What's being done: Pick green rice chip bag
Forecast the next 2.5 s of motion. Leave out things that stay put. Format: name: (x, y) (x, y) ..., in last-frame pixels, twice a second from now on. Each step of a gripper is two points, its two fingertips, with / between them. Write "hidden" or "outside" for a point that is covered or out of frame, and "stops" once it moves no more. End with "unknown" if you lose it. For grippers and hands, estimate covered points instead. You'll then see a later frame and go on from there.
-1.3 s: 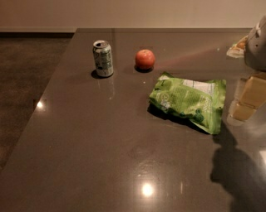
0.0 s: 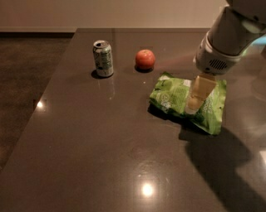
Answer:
green rice chip bag: (190, 101) (190, 101) (190, 101) (189, 98) (185, 89) (184, 78)
robot gripper: (190, 112)/(195, 61) (185, 115)/(191, 69) (180, 118)/(187, 76) (180, 113)/(185, 88) (178, 103)/(182, 86) (179, 90)/(183, 74)

